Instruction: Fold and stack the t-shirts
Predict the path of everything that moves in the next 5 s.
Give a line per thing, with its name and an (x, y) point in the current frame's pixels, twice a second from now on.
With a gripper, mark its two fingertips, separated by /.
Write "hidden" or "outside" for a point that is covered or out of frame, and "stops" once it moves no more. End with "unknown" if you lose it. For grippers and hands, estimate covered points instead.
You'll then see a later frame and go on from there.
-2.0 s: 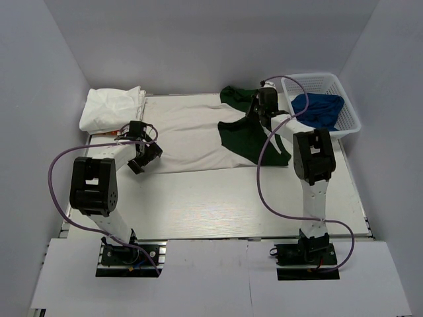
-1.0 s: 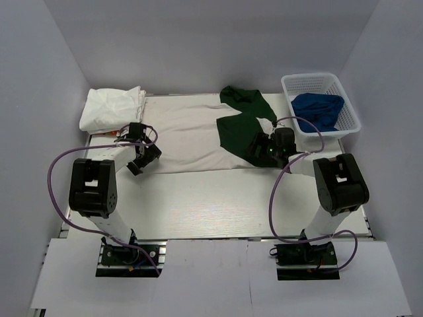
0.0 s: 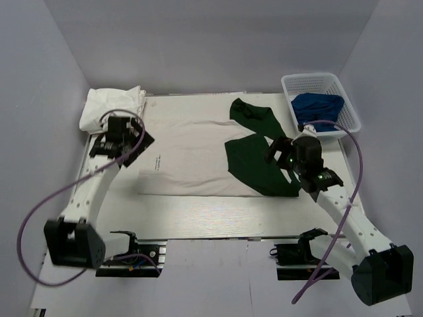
white t-shirt with green sleeves and Charlie Brown print: (215, 157) (215, 157) (215, 157) (215, 157) (215, 157) (215, 157) (215, 158) (215, 163) (215, 166) (215, 168) (215, 170)
robot's left gripper: (136, 157)/(152, 141) (142, 116)/(157, 106) (148, 123)/(161, 116) (155, 118)/(155, 118) (154, 119)/(154, 119) (155, 119)/(155, 119) (155, 129)/(155, 129) (142, 139)/(142, 139) (136, 141)/(136, 141) (133, 145)/(133, 145) (124, 167)/(138, 158)
robot's right gripper: (264, 152)/(282, 157) (257, 109)/(276, 114) (262, 110)/(280, 115) (260, 113)/(277, 117) (255, 114)/(264, 117) (259, 113)/(259, 113) (265, 120)/(265, 120) (281, 138)/(281, 138) (292, 147)/(292, 147) (290, 156)/(290, 156) (274, 187)/(295, 191)

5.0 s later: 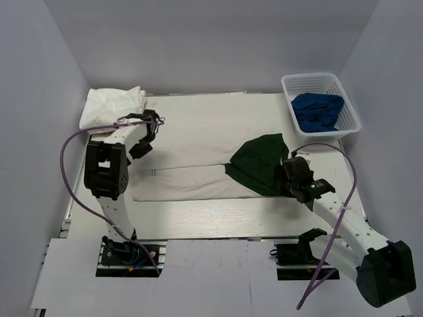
white t-shirt with green sleeves and Charlie Brown print: (215, 170) (215, 169) (205, 159) (207, 170) (208, 169) (213, 159) (221, 151) stops
robot's left gripper: (123, 167)/(138, 158) (138, 157)/(155, 147) (152, 195)/(168, 186) (174, 207)/(195, 201) (172, 192)/(194, 188) (160, 194)/(180, 187) (167, 200)/(187, 193) (185, 197)/(194, 195) (191, 203)/(193, 203) (189, 207)/(193, 207) (189, 211)/(192, 211)
robot's right gripper: (274, 187)/(295, 191) (254, 167)/(273, 170) (229, 131)/(245, 135) (207, 116)/(222, 115) (205, 144)/(223, 143) (208, 136)/(225, 138) (232, 111)/(248, 113) (231, 122)/(249, 121) (246, 160)/(264, 163) (243, 200)/(261, 204) (239, 212)/(252, 215)

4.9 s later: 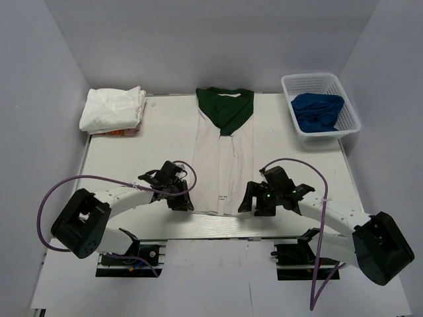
white t-shirt with green sleeves and Charlie Brown print: (223, 151) (223, 153) (220, 161) (219, 148) (218, 137) (217, 135) (217, 135) (217, 135) (217, 135) (217, 143) (216, 153)
robot's left gripper: (189, 210)/(193, 209) (191, 213)/(191, 213) (189, 218)/(189, 218) (197, 169)/(197, 169) (191, 141)/(191, 141) (192, 132)/(192, 132) (176, 134)/(195, 128) (172, 171)/(190, 166) (181, 170)/(192, 167) (191, 169)/(191, 169) (187, 189)/(187, 189)
robot's right gripper: (238, 210)/(254, 214) (246, 215)/(246, 215) (246, 217)/(246, 217) (237, 168)/(237, 168) (236, 141)/(236, 141) (241, 135)/(241, 135) (228, 135)/(245, 137) (234, 170)/(250, 171) (236, 172)/(252, 174) (242, 171)/(243, 172) (248, 186)/(248, 186)

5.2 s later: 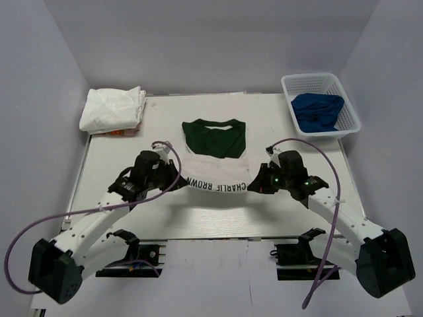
white t-shirt with green sleeves and Charlie Brown print: (215, 157) (213, 150) (213, 142) (213, 142) (213, 142) (212, 143) (210, 143) (209, 143) (209, 143) (211, 143) (184, 128)
robot's left gripper: (187, 183)/(187, 183) (180, 150)/(180, 150) (181, 120)/(181, 120) (187, 119)/(187, 119) (178, 116)/(196, 113) (192, 146)/(208, 142) (186, 149)/(203, 145) (173, 129)/(193, 126) (174, 145)/(192, 143) (192, 138)/(192, 138) (165, 113)/(165, 113)
robot's right gripper: (248, 187)/(248, 187) (242, 149)/(242, 149) (244, 126)/(244, 126) (241, 126)/(241, 126) (235, 120)/(249, 124) (221, 149)/(232, 153) (227, 152)/(240, 156) (240, 149)/(255, 151) (250, 160)/(268, 163) (257, 161)/(275, 165) (262, 162)/(281, 165)

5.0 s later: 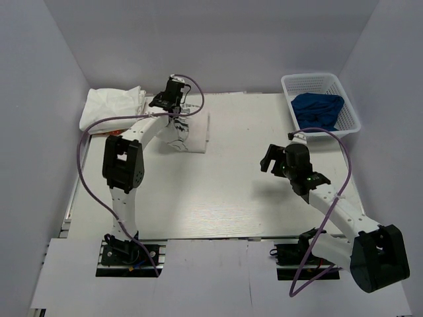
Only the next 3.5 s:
white t-shirt with green sleeves and Charlie Brown print: (184, 128) (140, 103) (134, 92) (128, 81) (119, 89) (111, 99) (108, 104) (108, 104)
robot's left gripper: (165, 112)/(165, 113) (130, 84)/(130, 85) (125, 75)/(126, 75) (117, 63)/(118, 63) (104, 75)/(105, 75) (90, 88)/(91, 88) (83, 90)/(102, 90) (135, 112)/(157, 107)
robot's right gripper: (262, 162)/(281, 165) (263, 165)/(282, 169) (263, 166)/(282, 169) (263, 167)/(282, 170) (263, 165)/(282, 168) (262, 164)/(281, 167) (263, 161)/(282, 165) (266, 174)/(284, 178)

